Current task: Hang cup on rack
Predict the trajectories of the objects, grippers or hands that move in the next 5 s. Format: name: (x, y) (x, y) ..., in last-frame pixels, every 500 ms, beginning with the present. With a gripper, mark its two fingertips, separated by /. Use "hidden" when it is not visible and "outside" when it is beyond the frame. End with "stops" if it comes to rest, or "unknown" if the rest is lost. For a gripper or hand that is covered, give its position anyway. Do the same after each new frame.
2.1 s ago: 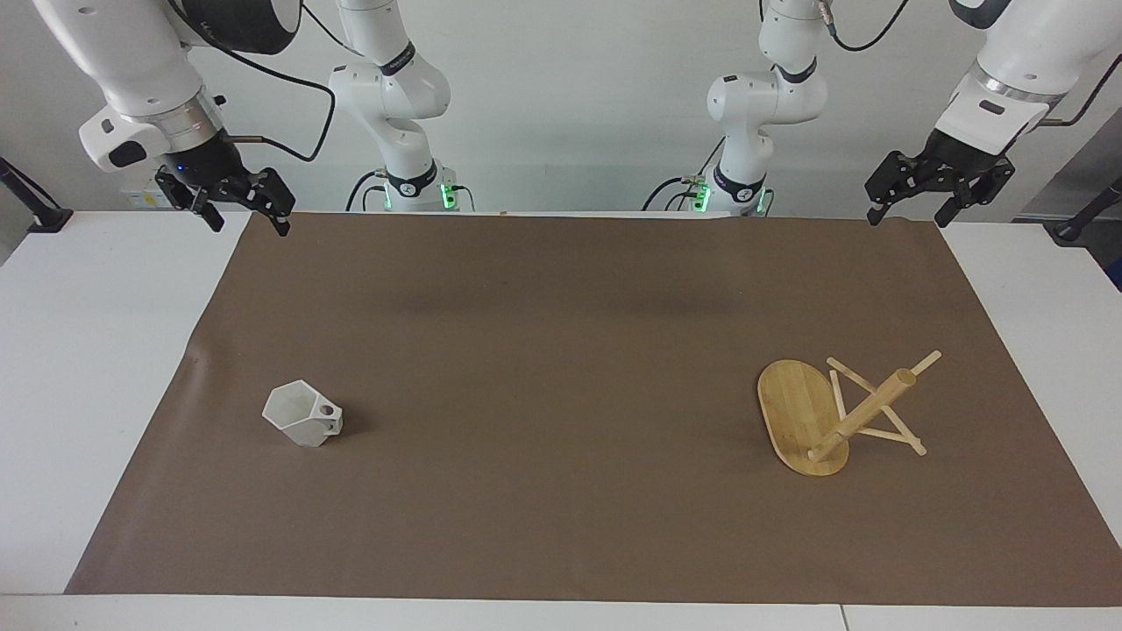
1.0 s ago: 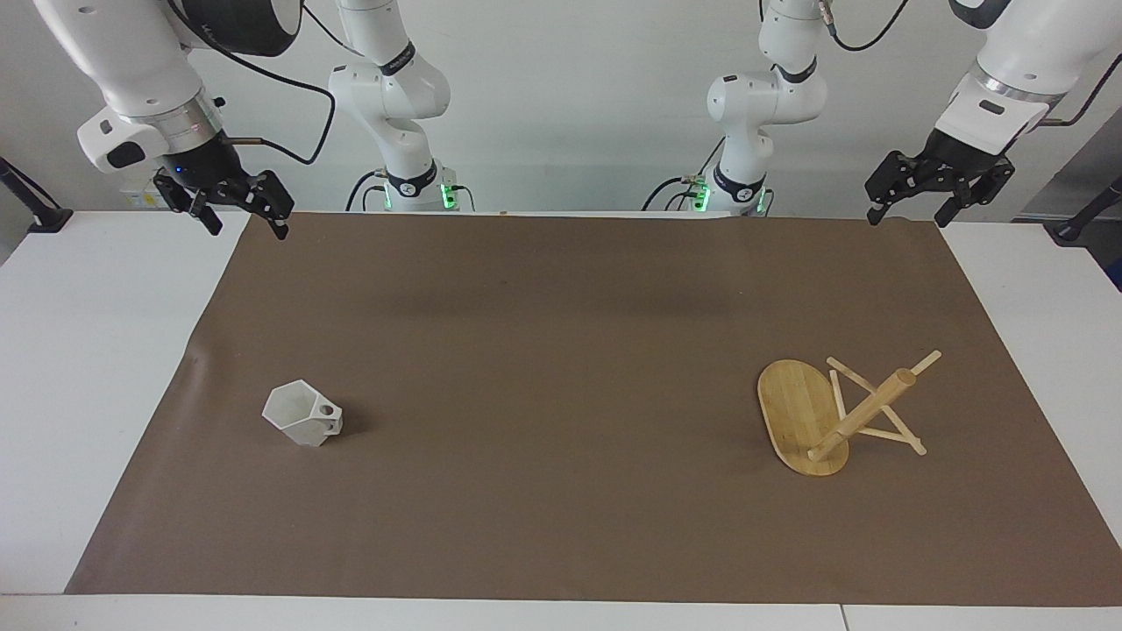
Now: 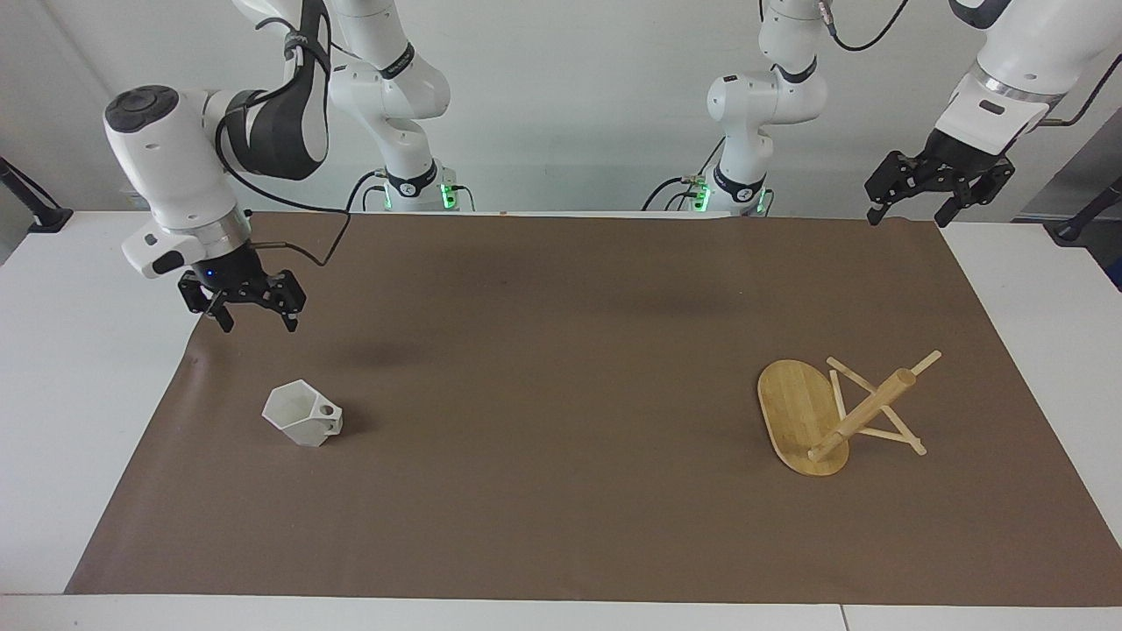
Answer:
white hexagonal cup: (303, 414) (303, 414) (303, 414) (303, 414) (301, 411) (306, 396) (345, 369) (434, 334) (533, 294) (614, 281) (642, 271)
robot's left gripper: (876, 219)/(940, 220) (876, 219)/(940, 220) (876, 219)/(940, 220) (876, 219)/(940, 220) (876, 219)/(940, 220) (876, 219)/(940, 220) (876, 219)/(940, 220) (877, 219)/(940, 220) (870, 218)/(934, 219) (838, 223)/(890, 211) (812, 241)/(831, 215)
robot's right gripper: (231, 328)/(291, 328) (228, 378)/(285, 378) (247, 406)/(300, 406) (253, 410)/(296, 409) (272, 413)/(275, 413) (271, 406)/(273, 406) (316, 370)/(318, 370) (417, 351)/(418, 350) (514, 318)/(515, 317) (597, 305)/(598, 303) (620, 296)/(621, 294)

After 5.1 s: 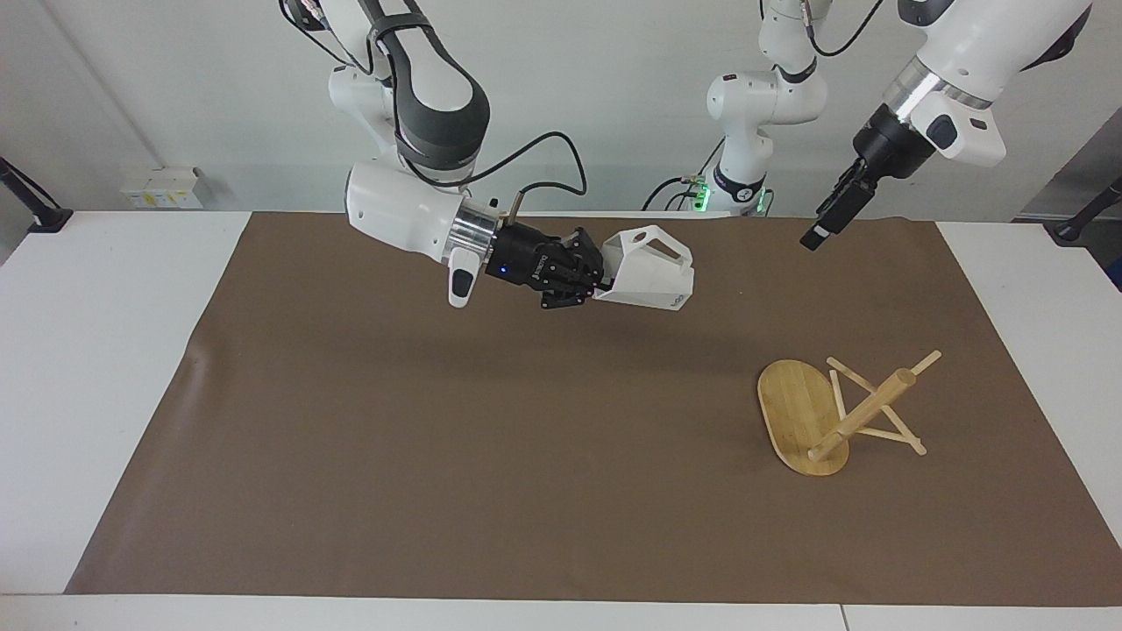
white hexagonal cup: (645, 270) (691, 254) (706, 240) (713, 233) (712, 235) (718, 238) (730, 256) (743, 291) (760, 326) (772, 350) (783, 369)
robot's left gripper: (810, 244)/(824, 216) (789, 263)/(773, 219) (756, 283)/(743, 235) (741, 279)/(728, 230) (735, 275)/(726, 239) (742, 277)/(730, 240) (756, 287)/(739, 249) (775, 319)/(746, 283) (794, 336)/(756, 307) (797, 352)/(757, 328) (803, 368)/(762, 349)
robot's right gripper: (624, 295)/(625, 293) (667, 279)/(668, 277) (686, 263)/(688, 261) (691, 259)/(693, 257) (689, 262)/(691, 260) (687, 266)/(694, 256) (666, 280)/(696, 240) (639, 309)/(677, 267) (573, 358)/(616, 317) (477, 390)/(523, 355) (340, 398)/(395, 372)

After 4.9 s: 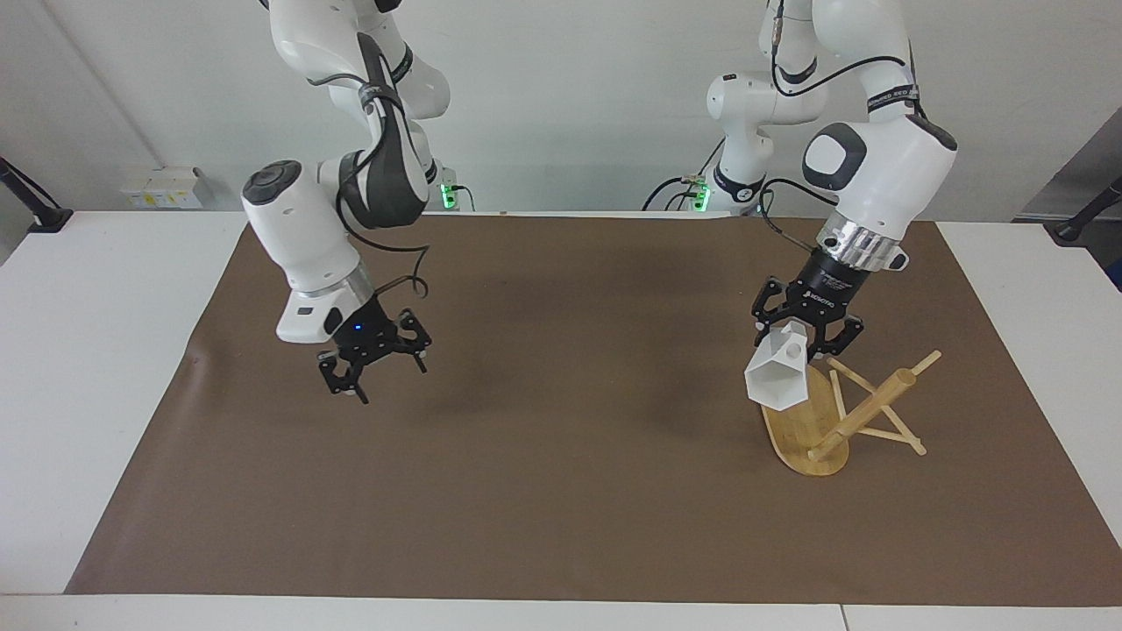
white hexagonal cup: (778, 368) (805, 377) (821, 388) (833, 393) (839, 396) (837, 404) stops
robot's left gripper: (800, 367)/(760, 347) (820, 372)/(778, 355) (828, 383)/(788, 370) (837, 387)/(797, 376) (842, 389)/(803, 379) (857, 387)/(804, 375) (854, 381)/(798, 360) (853, 350)/(801, 314) (827, 308)/(813, 268) (818, 283)/(853, 263) (843, 253)/(896, 247)
robot's right gripper: (365, 400)/(419, 372) (278, 365)/(336, 351) (258, 321)/(318, 316) (244, 271)/(306, 268) (240, 236)/(303, 232) (229, 217)/(290, 217) (229, 219)/(289, 219) (222, 225)/(283, 225) (215, 231)/(279, 228) stops

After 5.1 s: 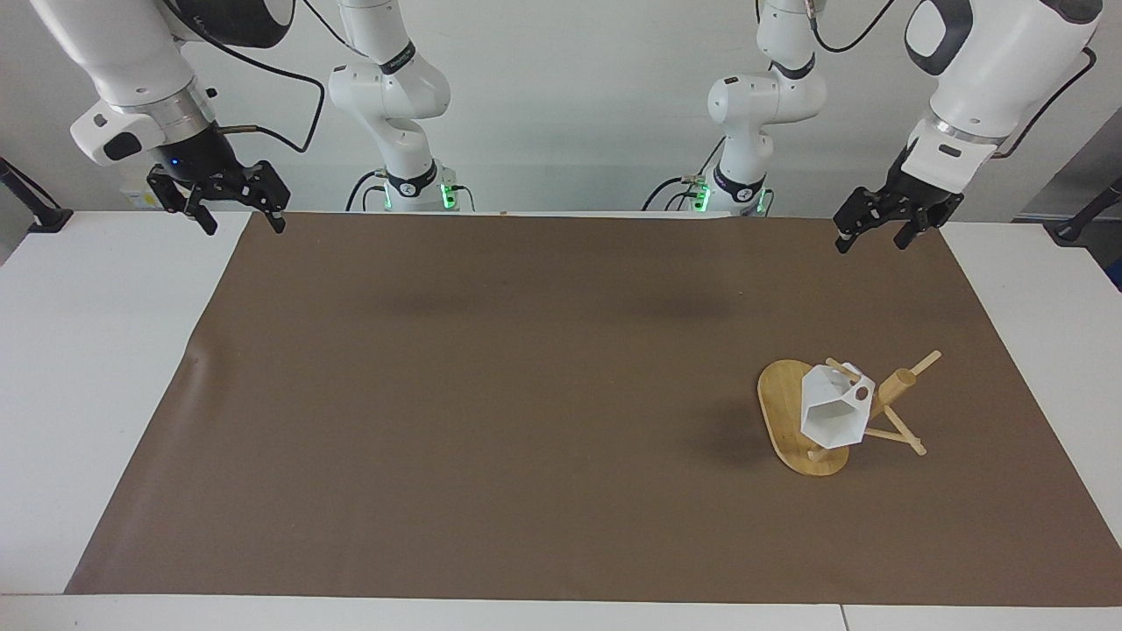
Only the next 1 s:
robot's left gripper: (844, 248)/(899, 244) (859, 232)/(919, 231) (862, 227)/(923, 227)

